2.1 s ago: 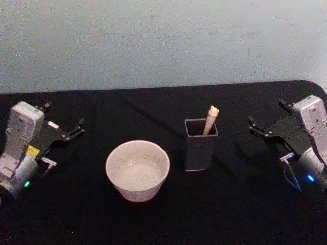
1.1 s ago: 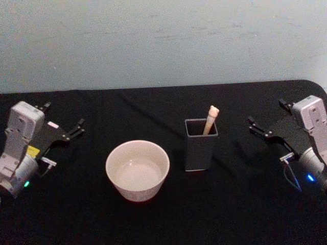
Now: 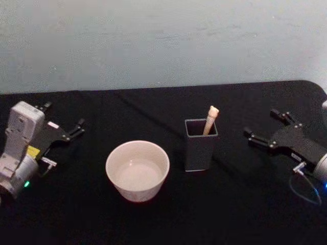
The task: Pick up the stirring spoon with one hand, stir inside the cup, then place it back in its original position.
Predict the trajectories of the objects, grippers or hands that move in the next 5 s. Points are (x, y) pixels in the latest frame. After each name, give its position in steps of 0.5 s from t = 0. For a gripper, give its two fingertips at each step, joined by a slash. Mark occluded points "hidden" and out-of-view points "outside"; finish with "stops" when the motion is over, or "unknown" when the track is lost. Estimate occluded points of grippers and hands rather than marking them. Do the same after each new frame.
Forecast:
metal spoon with beige handle: (205, 135) (205, 135) (205, 135) (205, 135) (205, 135) (205, 135) (205, 135) (205, 135) (205, 135) (205, 135) (209, 118)
robot's right gripper: (247, 130)/(273, 112) (221, 138)/(244, 119) (209, 126)/(231, 110) (203, 121)/(225, 105) (201, 120)/(222, 105) (201, 120)/(223, 105) (202, 118)/(221, 105) (207, 115)/(216, 108) (210, 114)/(215, 110) (209, 114)/(214, 111) (216, 96)/(221, 92)

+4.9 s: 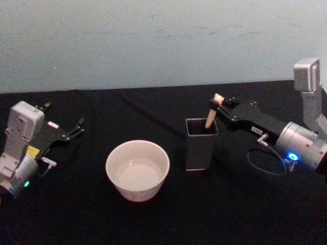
metal spoon with beige handle: (207, 125) (214, 89) (184, 86) (161, 128) (153, 155) (136, 162) (134, 155) (143, 138) (153, 149) (146, 162) (150, 156)
robot's right gripper: (214, 102)/(219, 99) (226, 63)/(232, 60) (197, 59)/(202, 56) (165, 106)/(170, 100) (154, 137)/(157, 131) (133, 149)/(136, 142) (123, 131)/(128, 125) (141, 115)/(145, 110) (154, 128)/(158, 122) (139, 145)/(143, 138) (126, 127)/(131, 121)

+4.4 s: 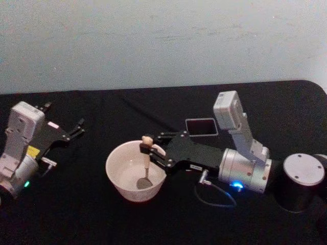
metal spoon with beige handle: (146, 163) (149, 157) (153, 151) (150, 152) (136, 164) (144, 152) (151, 145) (152, 158) (138, 155) (143, 146) (154, 126)
robot's right gripper: (143, 145)/(147, 138) (126, 132)/(131, 126) (141, 117)/(146, 112) (152, 137)/(156, 130) (134, 146)/(138, 139) (130, 127)/(134, 122) (151, 123)/(156, 117) (151, 138)/(155, 132) (137, 133)/(141, 127) (142, 124)/(146, 119) (149, 113)/(154, 108)

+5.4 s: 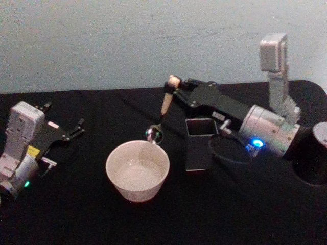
metal spoon with beige handle: (163, 110) (180, 109) (197, 108) (209, 112) (203, 129) (202, 136) stops
robot's right gripper: (170, 84)/(175, 80) (209, 59)/(214, 55) (225, 67)/(231, 64) (217, 87)/(222, 83) (209, 106)/(214, 103) (207, 116)/(212, 113) (208, 117)/(212, 114) (208, 117)/(212, 114) (205, 119)/(213, 113) (200, 122)/(218, 110) (199, 122)/(220, 108)

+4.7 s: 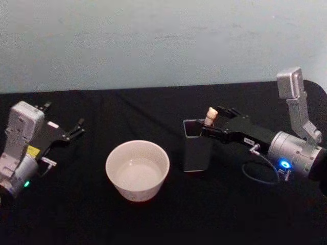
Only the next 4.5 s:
robot's right gripper: (199, 123)/(220, 109) (202, 109)/(224, 95) (237, 79)/(270, 70) (237, 125)/(267, 116) stops

